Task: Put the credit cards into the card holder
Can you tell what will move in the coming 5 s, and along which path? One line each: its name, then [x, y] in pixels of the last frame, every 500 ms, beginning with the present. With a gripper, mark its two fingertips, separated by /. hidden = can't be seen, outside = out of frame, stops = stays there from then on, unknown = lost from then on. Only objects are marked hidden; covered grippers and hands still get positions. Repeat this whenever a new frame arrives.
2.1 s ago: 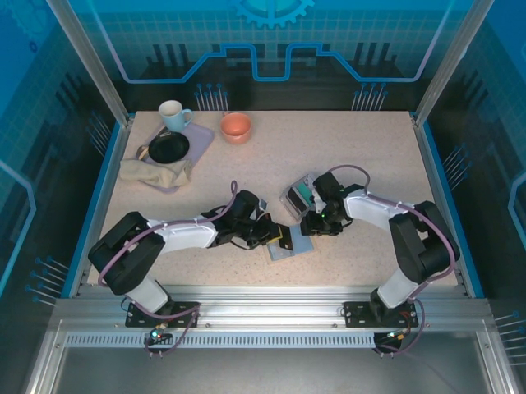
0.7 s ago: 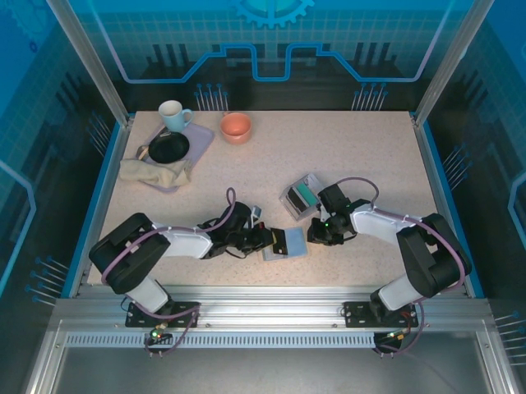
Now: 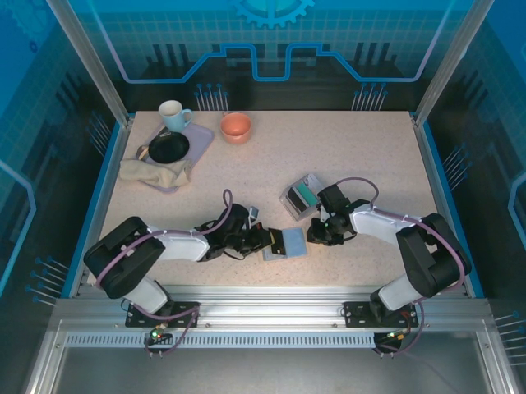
black credit card: [277, 241] [282, 242] [282, 242] [286, 242] [291, 241] stops
robot's left gripper: [272, 241]/[272, 241] [278, 243]/[278, 242] [277, 244]/[277, 244] [282, 241]/[283, 241] [286, 242]/[288, 241] [283, 245]/[289, 242] [287, 246]/[288, 245] [283, 246]/[287, 245] [270, 235]/[279, 233] [262, 220]/[274, 213] [269, 217]/[281, 209]
robot's right gripper: [310, 240]/[314, 241] [310, 241]/[314, 242] [311, 241]/[314, 242] [310, 241]/[314, 242] [311, 241]/[314, 242] [311, 241]/[314, 242] [310, 241]/[314, 242] [310, 241]/[314, 242] [312, 236]/[325, 238] [320, 187]/[339, 191] [309, 186]/[326, 190]

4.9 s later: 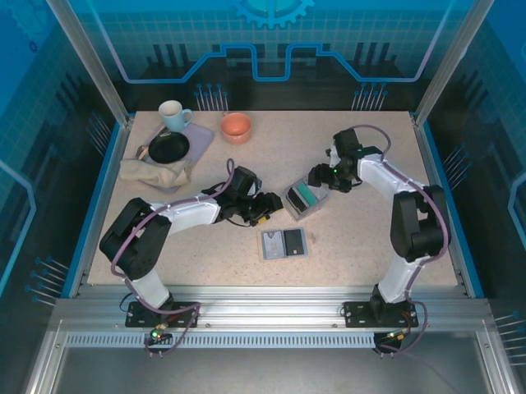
white patterned credit card: [313, 189] [311, 194] [311, 194] [311, 195] [311, 195] [311, 195] [312, 194] [312, 194] [313, 193] [306, 219] [306, 233]
robot's left gripper: [269, 217]/[281, 209] [266, 218]/[279, 210] [270, 211]/[284, 202] [277, 210]/[288, 202] [278, 209]/[287, 204] [279, 209]/[287, 204] [279, 210]/[287, 204] [279, 210]/[287, 204] [278, 210]/[288, 204] [260, 222]/[273, 215] [254, 242]/[267, 236]
robot's right gripper: [312, 184]/[330, 188] [304, 194]/[320, 199] [314, 188]/[330, 188] [311, 195]/[326, 191] [314, 191]/[325, 187] [315, 191]/[321, 188] [316, 189]/[321, 187] [317, 187]/[320, 186] [317, 181]/[318, 181] [310, 230]/[310, 230] [310, 239]/[310, 239]

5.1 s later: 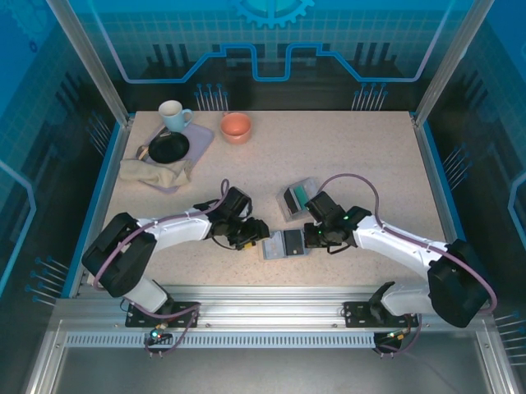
white patterned credit card: [306, 236] [305, 236] [298, 238] [286, 239] [288, 239] [286, 240] [283, 241] [283, 242] [279, 244] [275, 246] [273, 246]
robot's left gripper: [255, 244]/[267, 238] [254, 249]/[264, 245] [254, 250]/[261, 247] [250, 250]/[261, 245] [250, 249]/[264, 243] [253, 249]/[259, 247] stops
robot's right gripper: [310, 239]/[310, 239] [310, 240]/[310, 240] [304, 238]/[304, 238] [291, 239]/[291, 239] [293, 239]/[293, 239] [291, 242]/[291, 242] [287, 244]/[287, 244] [291, 245]/[291, 245] [284, 246]/[284, 246] [277, 247]/[280, 248] [280, 250]/[282, 250]

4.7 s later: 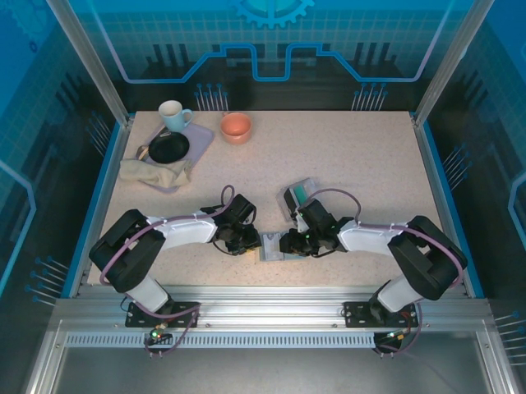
beige card holder: [282, 246] [282, 246] [286, 245] [288, 244] [287, 244] [285, 244] [285, 244] [289, 244] [293, 244] stops
robot's left gripper: [254, 249]/[258, 247] [254, 249]/[258, 247] [259, 247]/[261, 246] [262, 246]/[262, 246] [267, 236]/[268, 236] [251, 243]/[261, 237] [258, 242]/[265, 237] [267, 232]/[271, 230] [292, 231]/[297, 228] [293, 239]/[300, 236] [293, 239]/[299, 236]
robot's right gripper: [281, 249]/[286, 250] [278, 250]/[279, 250] [297, 235]/[314, 235] [311, 245]/[321, 244] [314, 241]/[315, 241] [313, 241]/[315, 241] [312, 242]/[314, 242] [312, 242]/[314, 242] [313, 242]/[316, 242] [317, 240]/[325, 241] [318, 236]/[323, 237]

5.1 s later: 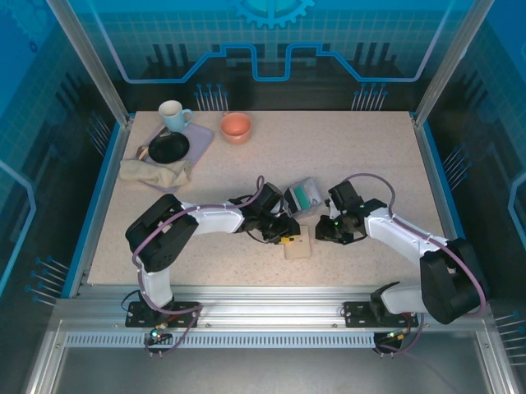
robot's left gripper: [292, 239]/[299, 236] [292, 240]/[299, 237] [293, 240]/[297, 238] [293, 240]/[297, 239] [293, 240]/[297, 239] [293, 240]/[297, 239] [291, 239]/[297, 236] [278, 238]/[285, 235] [266, 239]/[273, 236] [266, 239]/[273, 236] [278, 235]/[284, 233]
robot's right gripper: [318, 236]/[323, 237] [320, 236]/[320, 236] [310, 234]/[310, 234] [304, 241]/[304, 241] [302, 242]/[302, 242] [301, 243]/[301, 243] [305, 237]/[306, 237] [297, 233]/[309, 232] [300, 239]/[310, 237] [307, 238]/[309, 237] [303, 236]/[306, 236]

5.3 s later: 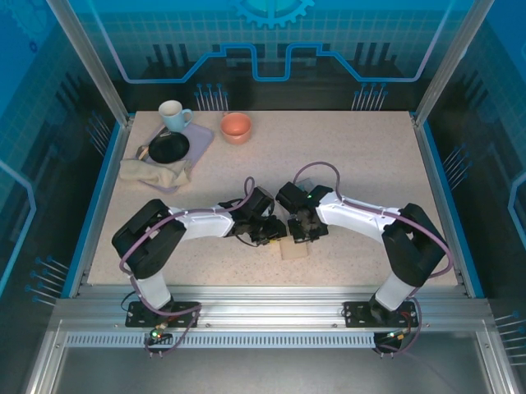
robot's left gripper: [279, 239]/[284, 237] [280, 239]/[285, 237] [282, 239]/[287, 237] [283, 239]/[288, 237] [284, 239]/[289, 237] [284, 239]/[289, 237] [284, 239]/[289, 237] [284, 239]/[289, 237] [284, 239]/[289, 237] [234, 201]/[260, 194] [155, 204]/[184, 196]
robot's right gripper: [304, 238]/[307, 237] [304, 238]/[307, 238] [305, 238]/[305, 238] [301, 236]/[301, 236] [299, 239]/[299, 239] [299, 240]/[299, 240] [301, 240]/[301, 240] [300, 241]/[300, 241] [299, 242]/[300, 242] [340, 192]/[366, 193] [348, 187]/[374, 184]

